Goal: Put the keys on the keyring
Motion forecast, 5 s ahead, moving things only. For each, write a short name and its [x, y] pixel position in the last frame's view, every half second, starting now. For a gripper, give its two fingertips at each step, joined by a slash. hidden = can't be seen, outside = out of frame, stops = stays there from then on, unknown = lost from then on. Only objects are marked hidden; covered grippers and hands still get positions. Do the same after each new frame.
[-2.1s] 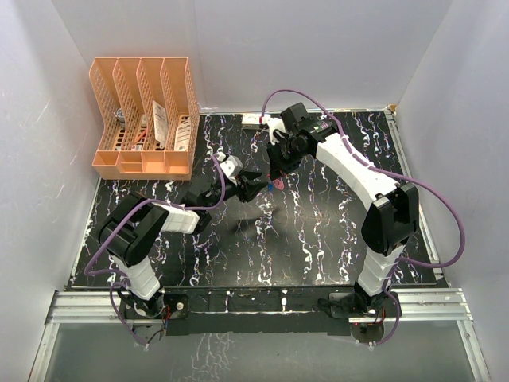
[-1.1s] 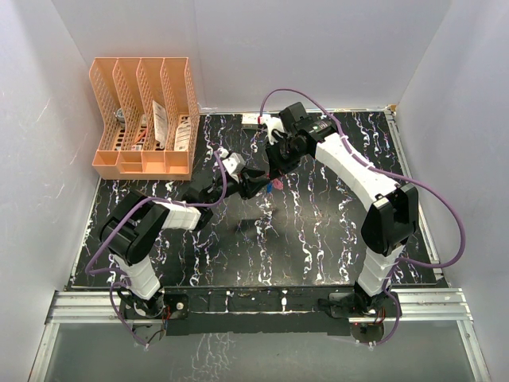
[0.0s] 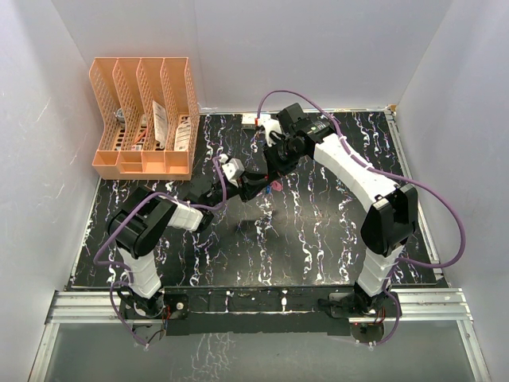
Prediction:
keyring with pink strap: [275, 185] [280, 184] [278, 180] [272, 171] [264, 157] [261, 152] [261, 152] [262, 151] [260, 148] stops
blue-headed key: [268, 189] hidden [268, 186] hidden [262, 167] hidden hidden hidden hidden hidden hidden
robot's left gripper: [268, 176]/[271, 182] [270, 179]/[271, 180] [270, 179]/[270, 180] [264, 166]/[265, 166] [259, 156]/[260, 155] [261, 154]/[261, 153] [261, 153]/[262, 153] [262, 152]/[263, 152] [260, 155]/[263, 152] [258, 156]/[266, 160] [268, 163]/[279, 173]
robot's right gripper: [268, 181]/[269, 180] [268, 182]/[269, 181] [262, 173]/[268, 170] [271, 154]/[278, 150] [266, 151]/[273, 148] [264, 152]/[271, 149] [263, 152]/[267, 151] [263, 152]/[265, 151] [264, 148]/[265, 148] [267, 148]/[268, 147] [264, 144]/[265, 144]

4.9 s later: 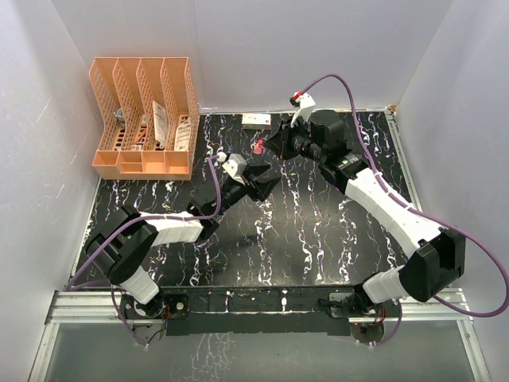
keyring with pink strap: [258, 146] [258, 149] [258, 153] [258, 155] [262, 154] [262, 152] [263, 155] [263, 162] stops
robot's left gripper: [269, 165]/[280, 175] [260, 158]/[273, 166] [256, 161]/[270, 170] [256, 162]/[269, 171] [262, 158]/[272, 164] [266, 156]/[269, 157] [261, 155]/[262, 156] [260, 161]/[262, 162] stops
robot's right gripper: [264, 143]/[265, 143] [263, 146]/[264, 146] [263, 147]/[264, 147] [264, 149]/[265, 149] [263, 150]/[264, 149] [263, 150]/[264, 150] [264, 156]/[265, 156] [266, 166]/[267, 165] [266, 176]/[267, 175] [266, 175]/[267, 174] [264, 170]/[265, 170]

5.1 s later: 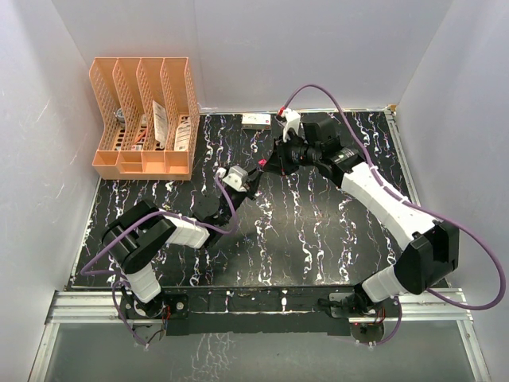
keyring with pink strap: [262, 164] [274, 151] [283, 142] [286, 143] [277, 157] [281, 164] [281, 166] [270, 176] [261, 185] [277, 195] [278, 196]
blue-headed key: hidden hidden hidden [287, 152] [289, 170] hidden hidden hidden [265, 186] [283, 209] [284, 211]
robot's left gripper: [263, 165]/[265, 166] [244, 157]/[267, 171] [226, 157]/[252, 166] [224, 158]/[250, 166] [222, 157]/[249, 165] [221, 157]/[249, 165] [221, 158]/[248, 165] [207, 154]/[237, 155] [207, 160]/[236, 160] [207, 161]/[236, 161] [206, 155]/[235, 155]
robot's right gripper: [263, 168]/[264, 167] [270, 152]/[271, 151] [274, 147]/[275, 146] [281, 148]/[282, 147] [287, 158]/[288, 158] [287, 156]/[288, 155] [286, 155]/[288, 155] [274, 173]/[276, 173] [262, 168]/[268, 168] [287, 152]/[295, 152] [299, 138]/[327, 144]

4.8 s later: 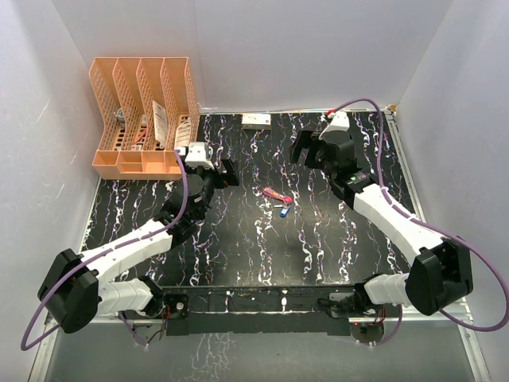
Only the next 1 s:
robot's left gripper: [207, 159]/[236, 158] [204, 155]/[234, 155] [180, 157]/[212, 154]
robot's right gripper: [290, 148]/[317, 151] [327, 124]/[354, 136] [365, 125]/[389, 144]

